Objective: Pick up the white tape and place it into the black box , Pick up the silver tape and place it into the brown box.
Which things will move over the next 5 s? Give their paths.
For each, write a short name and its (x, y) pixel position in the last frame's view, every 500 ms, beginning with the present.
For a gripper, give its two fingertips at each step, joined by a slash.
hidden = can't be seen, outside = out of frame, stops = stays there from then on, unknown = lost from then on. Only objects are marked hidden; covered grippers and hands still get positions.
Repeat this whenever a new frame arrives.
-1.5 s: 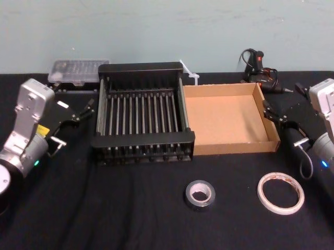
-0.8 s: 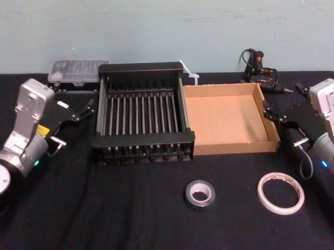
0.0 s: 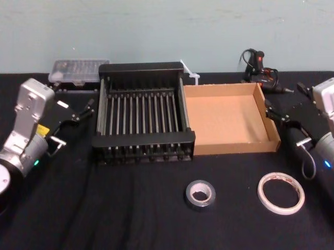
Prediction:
robot's right gripper: (267, 100)/(298, 86) (276, 115)/(308, 101) (283, 144)/(313, 127) (282, 169)/(310, 153) (280, 177)/(308, 162) (278, 180)/(305, 167) (278, 182)/(305, 169) (277, 182)/(304, 169) (282, 179)/(298, 171) (290, 177)/(294, 175) (291, 176)/(294, 175)

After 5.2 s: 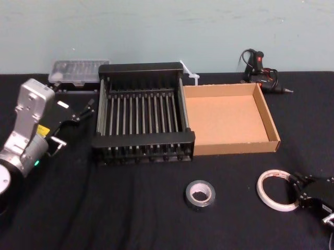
white tape roll: (279, 191) (277, 181) (274, 170) (268, 155) (253, 140) (232, 125) (208, 112) (191, 105) (174, 97) (161, 93) (158, 99)
robot's right gripper: (291, 177)/(294, 175) (288, 172)/(291, 170) (287, 157)/(290, 155) (285, 142)/(288, 141) (269, 126)/(272, 125) (244, 111)/(247, 109) (222, 98)/(224, 97) (205, 93)/(208, 91) (188, 84)/(190, 82) (175, 79)/(177, 77) (168, 79)/(171, 77)

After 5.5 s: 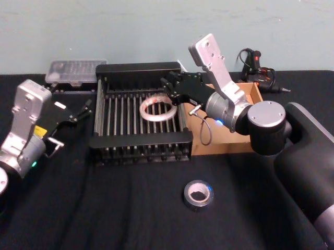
robot's right gripper: (166, 80)/(173, 75) (160, 84)/(178, 71) (157, 86)/(181, 69) (158, 89)/(182, 72) (162, 97)/(187, 79) (173, 108)/(199, 90) (184, 129)/(209, 110) (190, 151)/(215, 129) (194, 169)/(218, 147) (197, 182)/(220, 161) (201, 188)/(223, 167)

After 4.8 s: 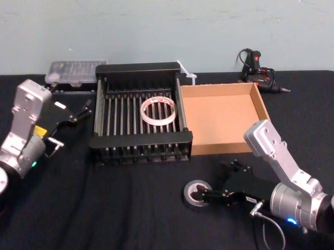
silver tape roll: (199, 195) (199, 195) (199, 195) (199, 195) (199, 195) (199, 195) (201, 195) (204, 193) (205, 192) (205, 191) (202, 184)
robot's right gripper: (200, 187)/(223, 166) (200, 190)/(222, 169) (198, 189)/(220, 168) (198, 189)/(220, 168) (198, 189)/(220, 168) (198, 189)/(220, 169) (199, 188)/(218, 170) (204, 183)/(213, 175) (208, 181)/(212, 178) (207, 180)/(211, 177) (202, 176)/(206, 172)

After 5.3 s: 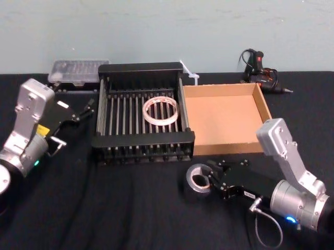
silver tape roll: (200, 180) (199, 168) (203, 145) (209, 121) (218, 104) (222, 99) (224, 101) (223, 105) (224, 110) (226, 114) (226, 114)
robot's right gripper: (203, 168)/(207, 164) (203, 156)/(207, 153) (210, 136)/(214, 134) (220, 109)/(225, 107) (231, 93)/(236, 92) (233, 90)/(238, 89) (236, 93)/(241, 92) (231, 97)/(235, 96) (231, 97)/(235, 96) (224, 97)/(241, 93) (219, 99)/(246, 93)

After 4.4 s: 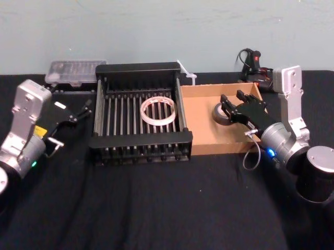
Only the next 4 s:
robot's right gripper: (226, 97)/(239, 94) (220, 98)/(245, 93) (219, 99)/(246, 92) (222, 97)/(251, 89) (226, 102)/(257, 93) (226, 110)/(259, 100) (227, 119)/(258, 109) stops

